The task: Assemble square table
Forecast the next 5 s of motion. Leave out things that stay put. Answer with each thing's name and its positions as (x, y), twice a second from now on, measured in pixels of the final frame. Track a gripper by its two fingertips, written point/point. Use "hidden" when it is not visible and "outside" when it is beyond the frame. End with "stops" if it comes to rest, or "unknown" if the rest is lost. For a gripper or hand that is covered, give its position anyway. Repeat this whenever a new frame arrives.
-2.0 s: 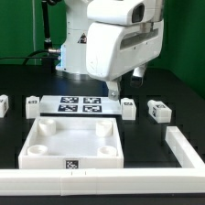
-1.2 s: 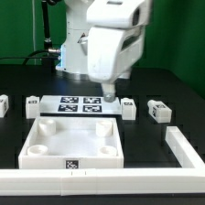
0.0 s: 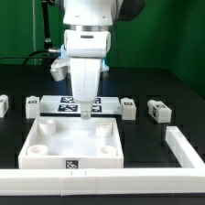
white square tabletop: (73, 143) (73, 143) (73, 143) (73, 142) (91, 144) (115, 147) (134, 149) stops
gripper: (87, 118)/(87, 107) (84, 133)/(85, 120) (85, 133)/(86, 126) (85, 130)/(85, 129) (87, 130)/(87, 129) (118, 136)/(118, 135) (136, 136)/(135, 134) (136, 138)/(134, 132) (135, 124)/(134, 110) (158, 103)/(165, 94) (156, 104)/(166, 95)

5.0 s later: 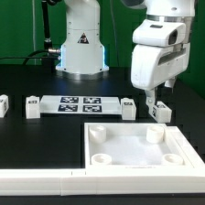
white table leg: (160, 111) (160, 111) (160, 111) (160, 111) (160, 111) hidden hidden hidden hidden (154, 86) (155, 93)
gripper: (156, 104)/(166, 95) (150, 102)/(176, 99) (148, 101)/(174, 99) (146, 102)/(173, 101) (155, 108)/(182, 106) (149, 115)/(175, 114) (157, 115)/(169, 114) (157, 104)/(169, 103) (155, 88)/(168, 86) (151, 91)/(165, 87) (151, 94)/(165, 90)

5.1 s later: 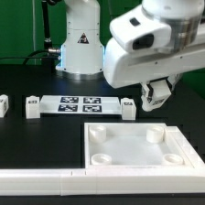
white table leg: (156, 95) (156, 96) (162, 106) (169, 115) (173, 123) (176, 130) (178, 136) (178, 139) stops
gripper: (152, 95)/(166, 91) (151, 91)/(166, 87) (154, 93)/(170, 90) (158, 97)/(173, 95) (167, 119)/(183, 116) (172, 123)/(188, 119) (173, 127)/(188, 123) (173, 129)/(188, 126) (161, 129)/(195, 122) (159, 112)/(194, 105) (159, 115)/(194, 106)

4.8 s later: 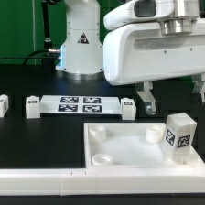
white table leg: (178, 139) (178, 139) (178, 139) (178, 139) (178, 139) (178, 139) (176, 139) (174, 139) (173, 139) stops
gripper: (159, 113)/(194, 106) (160, 116)/(194, 105) (159, 118)/(198, 111) (156, 124)/(194, 115) (159, 129)/(197, 121) (170, 127)/(187, 123) (169, 125)/(188, 124) (169, 122)/(188, 125) (166, 120)/(196, 127) (161, 121)/outside (155, 128)/(194, 120)

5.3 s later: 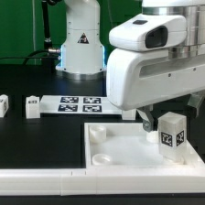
gripper: (156, 130)/(189, 119) (166, 127)/(180, 122) (166, 126)/(184, 123) (165, 124)/(185, 125) (167, 122)/(184, 126) (157, 122)/(198, 127) (155, 128)/(197, 124) (158, 131)/(189, 120) (165, 129)/(182, 122) (167, 127)/(185, 125) (168, 126)/(186, 128)

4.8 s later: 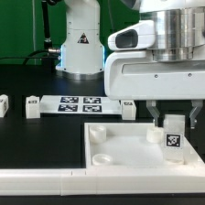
gripper: (167, 127)/(186, 127) (169, 126)/(185, 129) (161, 124)/(195, 131) (155, 126)/(199, 129) (156, 129)/(196, 124) (164, 130)/(187, 124) (168, 128)/(184, 125) (168, 128)/(187, 128) (169, 126)/(187, 129) (158, 127)/(201, 129) (157, 130)/(199, 128)

